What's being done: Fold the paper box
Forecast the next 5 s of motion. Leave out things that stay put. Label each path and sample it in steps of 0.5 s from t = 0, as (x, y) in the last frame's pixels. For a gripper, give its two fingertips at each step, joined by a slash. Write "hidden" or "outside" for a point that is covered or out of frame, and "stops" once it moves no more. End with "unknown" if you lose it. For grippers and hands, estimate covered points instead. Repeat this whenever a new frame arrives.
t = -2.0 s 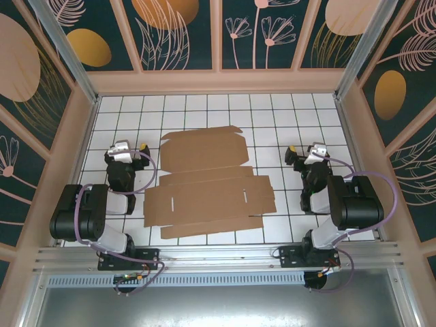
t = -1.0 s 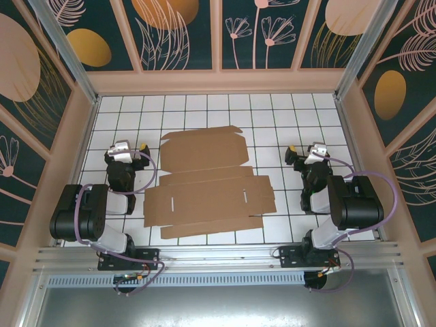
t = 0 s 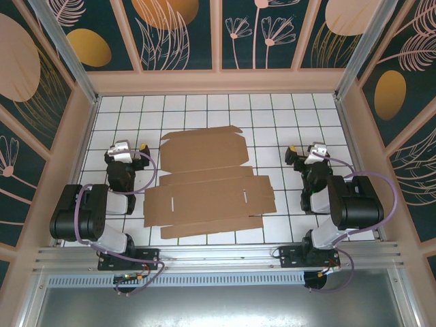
brown cardboard box blank: (208, 184) (208, 184) (208, 184) (209, 183) (212, 180) (213, 176) (215, 171) (215, 169) (215, 169) (217, 168) (219, 169)
robot's left gripper: (117, 147)/(141, 144) (122, 139)/(147, 138) (147, 116)/(172, 113) (176, 168)/(176, 168) (188, 180)/(188, 179) (196, 173)/(196, 173) (195, 171)/(195, 171) (225, 143)/(225, 143) (227, 148)/(227, 148) stops
robot's right gripper: (294, 146)/(317, 149) (289, 143)/(313, 144) (257, 109)/(281, 106) (236, 154)/(256, 158) (231, 175)/(243, 176) (238, 174)/(248, 175) (233, 157)/(248, 161) (269, 154)/(281, 166) (270, 163)/(280, 179) (270, 157)/(279, 173) (273, 147)/(285, 160)

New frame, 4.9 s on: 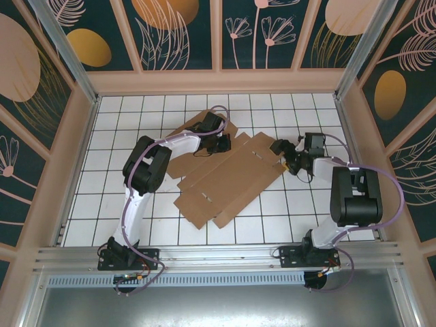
brown cardboard box blank: (219, 169) (220, 169) (220, 169) (220, 168) (229, 154) (277, 83) (280, 81) (240, 142) (240, 142) (226, 146) (222, 148)
robot's left gripper: (228, 148)/(228, 148) (228, 148)/(228, 148) (228, 148)/(228, 148) (228, 148)/(228, 148) (223, 145)/(224, 145) (182, 113)/(194, 110) (152, 112)/(165, 108) (151, 110)/(166, 105) (222, 147)/(222, 147) (222, 162)/(222, 162) (213, 161)/(213, 161)
robot's right gripper: (271, 149)/(282, 162) (273, 144)/(284, 158) (265, 139)/(276, 153) (267, 142)/(271, 149) (271, 139)/(271, 139) (325, 62)/(325, 62) (209, 115)/(211, 113) (194, 154)/(211, 143) (257, 153)/(257, 153) (242, 167)/(242, 167) (236, 165)/(242, 165)

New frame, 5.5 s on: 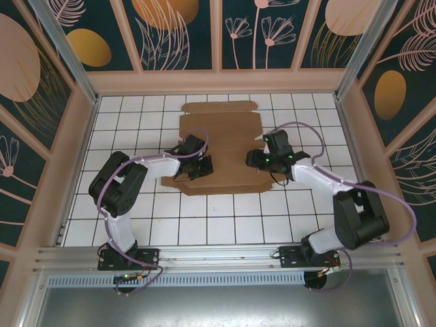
brown cardboard box blank: (222, 149) (223, 149) (221, 153) (218, 152) (214, 160) (217, 170) stops
robot's left gripper: (210, 170)/(210, 170) (212, 170)/(212, 170) (208, 174)/(208, 174) (194, 146)/(194, 146) (212, 136)/(212, 136) (227, 148)/(227, 148) (214, 122)/(214, 122) (209, 138)/(209, 138) stops
robot's right gripper: (249, 159)/(261, 162) (252, 157)/(258, 159) (238, 132)/(238, 132) (252, 152)/(252, 152) (214, 182)/(214, 182) (200, 180)/(200, 180) (237, 131)/(242, 132) (252, 115)/(259, 118) (251, 120)/(255, 122) (242, 117)/(245, 118) (226, 125)/(234, 126)

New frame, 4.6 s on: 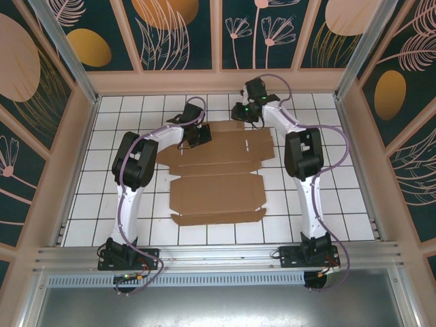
robot's left gripper: (208, 139)/(208, 139) (209, 139)/(209, 139) (209, 139)/(209, 139) (207, 136)/(208, 136) (161, 119)/(170, 112) (168, 128)/(178, 121) (177, 125)/(185, 119) (179, 122)/(186, 115) (187, 118)/(194, 112) (186, 121)/(194, 115) (167, 154)/(178, 146)
robot's right gripper: (234, 116)/(240, 117) (227, 124)/(234, 126) (234, 116)/(238, 117) (234, 149)/(234, 149) stops

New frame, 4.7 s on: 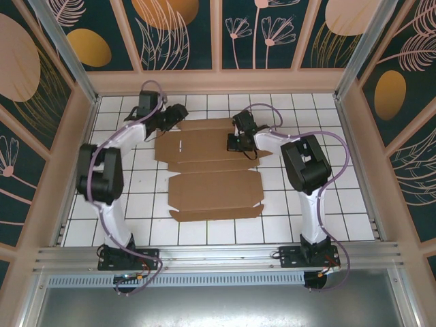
robot's left gripper: (178, 120)/(186, 113) (159, 169)/(176, 156) (169, 166)/(182, 156) (183, 162)/(196, 153) (185, 161)/(198, 153) (198, 133)/(210, 127) (209, 144)/(209, 144) stops
robot's right gripper: (232, 147)/(232, 147) (232, 147)/(232, 147) (232, 147)/(232, 147) (232, 147)/(232, 147) (232, 147)/(232, 147) (231, 147)/(232, 147) (232, 147)/(232, 147) (243, 159)/(252, 161) (258, 168)/(267, 172) (251, 165)/(258, 168) (240, 164)/(247, 165)

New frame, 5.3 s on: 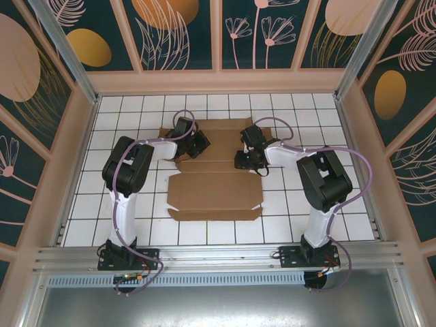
robot's left gripper: (208, 145)/(208, 145) (207, 145)/(207, 145) (207, 145)/(207, 145) (207, 145)/(207, 145) (207, 145)/(207, 145) (207, 145)/(207, 145) (206, 145)/(206, 145) (206, 145)/(206, 145) (206, 145)/(207, 144) (206, 145)/(207, 145) (189, 142)/(193, 139)
robot's right gripper: (238, 164)/(245, 165) (257, 134)/(271, 138) (268, 137)/(277, 143) (258, 138)/(263, 142) (255, 139)/(257, 141) (229, 139)/(238, 142) (223, 139)/(235, 143) (228, 137)/(240, 140) (236, 118)/(239, 119) (223, 137)/(223, 137) (226, 142)/(226, 142)

